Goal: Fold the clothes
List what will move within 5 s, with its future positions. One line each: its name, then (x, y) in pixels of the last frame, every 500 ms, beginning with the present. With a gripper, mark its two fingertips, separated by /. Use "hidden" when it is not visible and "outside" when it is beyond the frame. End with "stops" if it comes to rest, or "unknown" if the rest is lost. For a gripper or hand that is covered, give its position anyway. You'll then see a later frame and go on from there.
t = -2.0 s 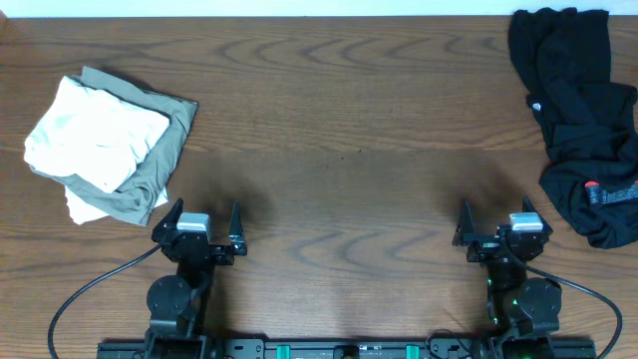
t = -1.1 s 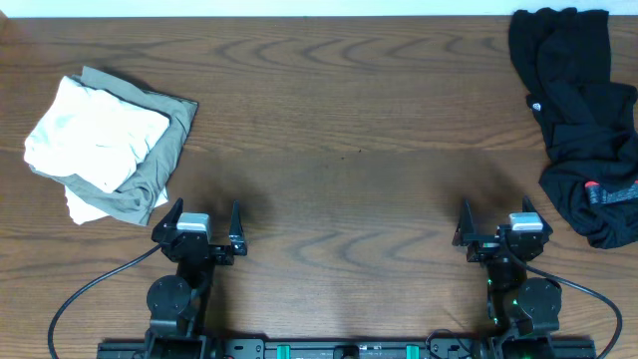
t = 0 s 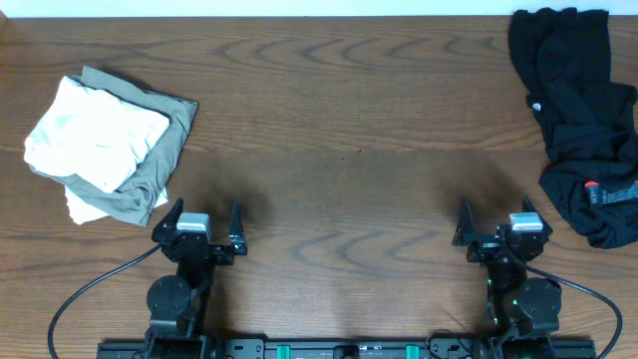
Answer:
black leggings with red-trimmed waistband: (592, 179) (592, 179) (592, 179) (592, 179) (591, 177) (587, 167) (582, 156) (547, 163) (492, 182) (480, 185) (480, 185)
robot's right gripper: (465, 199)/(521, 197) (473, 202)/(530, 202) (471, 180)/(531, 180) (550, 128)/(609, 148) (627, 141)/outside (623, 167)/(626, 170) (609, 55)/(614, 57) (406, 153)/(417, 149) (461, 123)/(489, 125) (553, 160)/(577, 174) (548, 184)/(549, 184)

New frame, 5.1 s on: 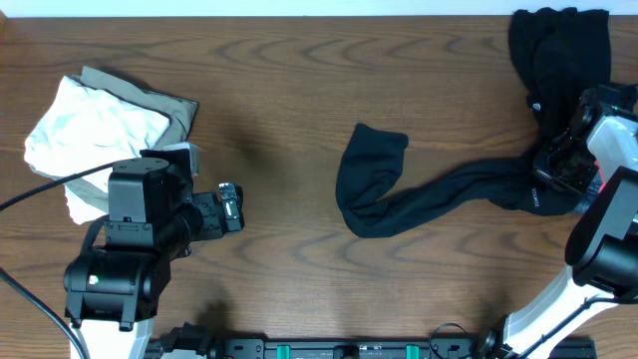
black leggings with red-trimmed waistband: (480, 185) (468, 153) (464, 139) (465, 139) (465, 139) (465, 139) (465, 139) (419, 145) (374, 150) (365, 152) (365, 152)
robot's left gripper: (188, 200)/(241, 192) (189, 197)/(242, 189) (189, 196)/(242, 188) (189, 194)/(242, 187) (195, 191)/(246, 183) (197, 190)/(247, 182) (197, 190)/(247, 181) (199, 190)/(250, 181) (212, 199)/(260, 189) (251, 256)/(286, 223) (270, 265)/(285, 220)
robot's right gripper: (547, 184)/(547, 184) (541, 58)/(549, 58) (569, 39)/(588, 37) (468, 87)/(506, 83) (418, 98)/(449, 85) (422, 101)/(450, 87) (437, 103)/(437, 103) (346, 109)/(346, 109) (359, 124)/(367, 119) (410, 113)/(419, 110) (410, 116)/(420, 113)

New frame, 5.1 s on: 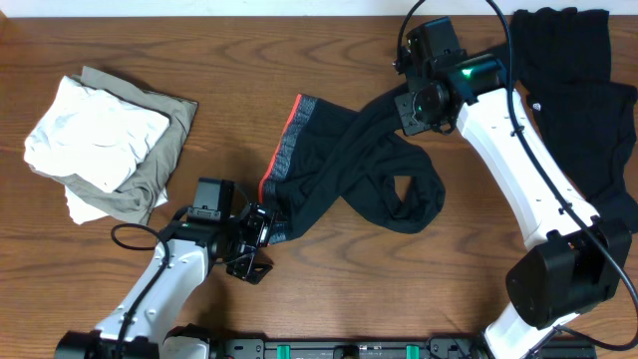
black leggings with red-trimmed waistband: (365, 152) (355, 155) (344, 158) (334, 161) (334, 161) (333, 161) (334, 149) (332, 130) (309, 155) (286, 180) (283, 187)
robot's left gripper: (271, 266)/(284, 221) (280, 244)/(286, 222) (257, 221)/(257, 220) (210, 223)/(210, 222) (209, 226)/(209, 225) (209, 226)/(209, 225) (204, 182)/(204, 182) (190, 86)/(190, 85) (186, 70)/(186, 69) (185, 68)/(185, 67) (195, 82)/(195, 81)
robot's right gripper: (410, 117)/(420, 114) (411, 118)/(420, 115) (436, 112)/(445, 111) (485, 83)/(507, 88) (483, 87)/(508, 94) (474, 95)/(488, 99) (496, 68)/(496, 68) (571, 56)/(571, 56) (452, 203)/(464, 197) (416, 161)/(432, 153) (352, 161)/(370, 158)

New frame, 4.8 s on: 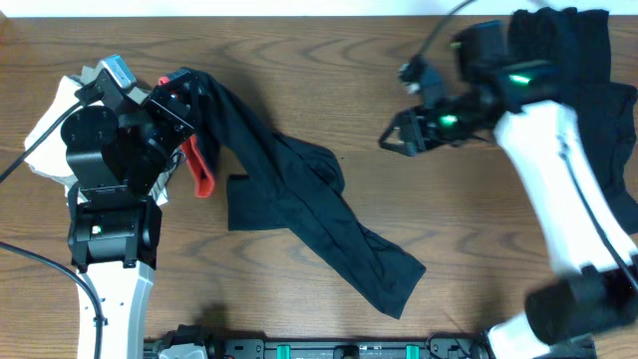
black leggings with red-trimmed waistband: (283, 187) (283, 187) (284, 188) (324, 167) (338, 150) (325, 166) (327, 168) (327, 169) (327, 169) (327, 169) (340, 162)
robot's left gripper: (193, 79)/(194, 79) (195, 84)/(196, 84) (197, 88)/(197, 87) (202, 102)/(202, 102) (206, 110)/(207, 110) (207, 114)/(208, 113) (211, 136)/(212, 135) (208, 138)/(209, 138) stops
robot's right gripper: (375, 144)/(392, 139) (327, 177)/(344, 173) (336, 179)/(336, 179) (454, 82)/(456, 82) (490, 101)/(503, 103) (464, 149)/(476, 148) (456, 170)/(466, 171) (431, 234)/(443, 236) (424, 264)/(447, 275) (429, 260)/(447, 270) (452, 231)/(452, 231)

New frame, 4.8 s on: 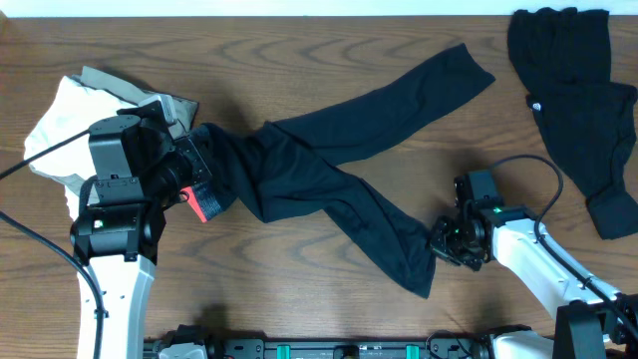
black leggings with red-trimmed waistband: (325, 168) (362, 154) (399, 170) (396, 176) (393, 183) (391, 188) (392, 193) (391, 195) (388, 195) (386, 190) (384, 181)
robot's left gripper: (209, 141)/(210, 141) (211, 151)/(212, 151) (256, 172)/(257, 172) (281, 218)/(282, 218) (304, 245)/(305, 245) (306, 245)/(307, 245) (316, 270)/(344, 281) (251, 223)/(288, 224) (240, 225)/(277, 221) (255, 241)/(290, 237) (264, 233)/(265, 232)
robot's right gripper: (436, 251)/(436, 251) (526, 165)/(526, 165) (588, 191)/(588, 191) (576, 198)/(576, 198) stops

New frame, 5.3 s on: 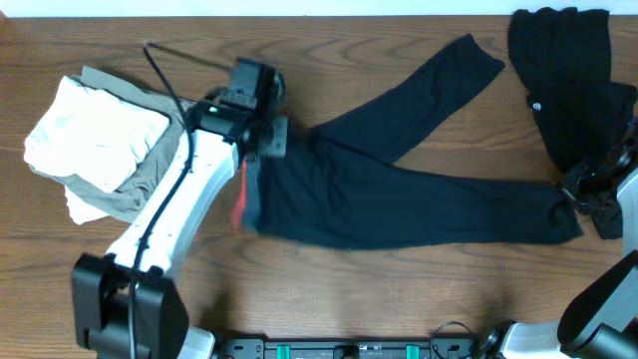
black leggings with red-trimmed waistband: (383, 176) (386, 166) (387, 162) (387, 162) (387, 162) (375, 177) (372, 180) (369, 183) (368, 184) (368, 186) (367, 195)
robot's left gripper: (270, 132)/(271, 132) (237, 136)/(285, 145) (206, 158)/(253, 151) (223, 183)/(262, 168) (244, 176)/(245, 176) (221, 238)/(222, 237) (216, 249)/(218, 248) (209, 252)/(223, 248) (211, 246)/(224, 242) (241, 226)/(250, 222) (244, 257)/(246, 256)

